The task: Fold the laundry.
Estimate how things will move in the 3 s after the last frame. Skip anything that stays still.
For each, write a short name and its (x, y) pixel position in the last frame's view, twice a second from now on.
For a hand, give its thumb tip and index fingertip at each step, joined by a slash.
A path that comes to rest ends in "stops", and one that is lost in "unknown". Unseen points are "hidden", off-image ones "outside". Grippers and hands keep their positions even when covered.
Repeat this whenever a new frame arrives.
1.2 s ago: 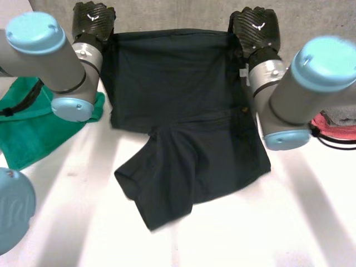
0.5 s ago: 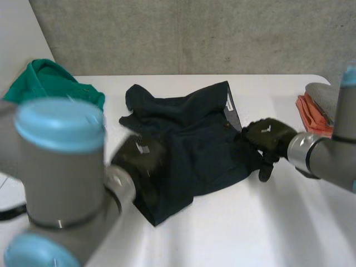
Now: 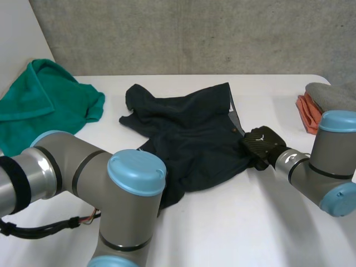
black shorts: (181, 145) (193, 150) (204, 156) (216, 161) (199, 90) (202, 56) (199, 92)
left robot hand: (146, 196)/(151, 181) (145, 201)/(152, 185) (145, 206)/(152, 189) (144, 211)/(152, 194) (95, 66)/(108, 47) outside (132, 89)/(140, 62)
right robot hand: (253, 165)/(243, 153) (264, 166)/(254, 154) (275, 168)/(265, 156) (286, 170)/(276, 157) (320, 83)/(306, 62) outside (270, 85)/(264, 62)

